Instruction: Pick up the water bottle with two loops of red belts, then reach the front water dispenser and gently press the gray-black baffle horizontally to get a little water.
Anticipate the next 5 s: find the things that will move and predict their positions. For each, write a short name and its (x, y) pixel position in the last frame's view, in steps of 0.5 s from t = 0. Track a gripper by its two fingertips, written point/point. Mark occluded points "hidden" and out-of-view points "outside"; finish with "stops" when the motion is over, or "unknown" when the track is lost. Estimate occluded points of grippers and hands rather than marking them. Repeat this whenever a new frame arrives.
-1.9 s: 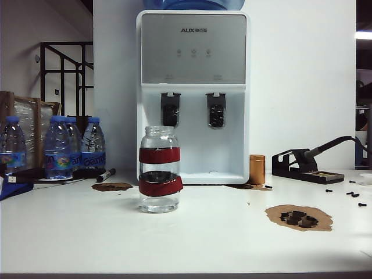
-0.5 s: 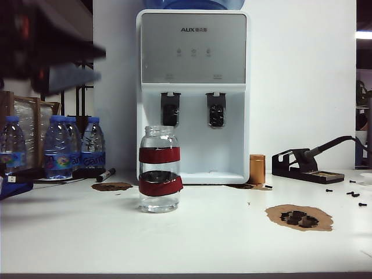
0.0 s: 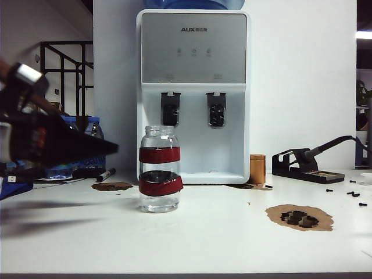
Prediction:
clear bottle with two red bands: (160, 169) (160, 169) (160, 169) (162, 167) (165, 148) (169, 131) (170, 128) (169, 132) (168, 135) (167, 138) (166, 138)
robot's left gripper: (116, 150)/(119, 148) (144, 154)/(155, 156) (153, 177)/(166, 181) (168, 172)/(181, 177) (167, 151)/(184, 156) (169, 135)/(187, 137) (169, 135)/(187, 138) (167, 136)/(185, 139) (164, 140)/(182, 143) (161, 142)/(180, 145) (161, 143)/(180, 145)

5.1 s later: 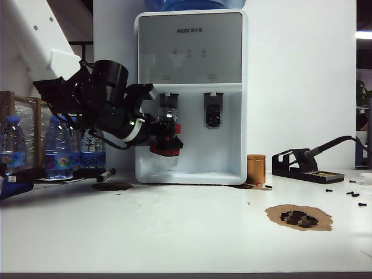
clear bottle with two red bands: (166, 138) (158, 136) (180, 152) (172, 173) (176, 173) (176, 173) (160, 176) (162, 177) (148, 173) (145, 174) (145, 174)
robot's left gripper: (161, 143)/(180, 145) (159, 139)/(179, 140) (181, 157)/(204, 160) (174, 181)/(199, 188) (177, 183)/(201, 193) (175, 182)/(199, 192) (161, 200)/(193, 211) (150, 213)/(177, 218) (113, 211)/(133, 210) (49, 170)/(51, 170) outside

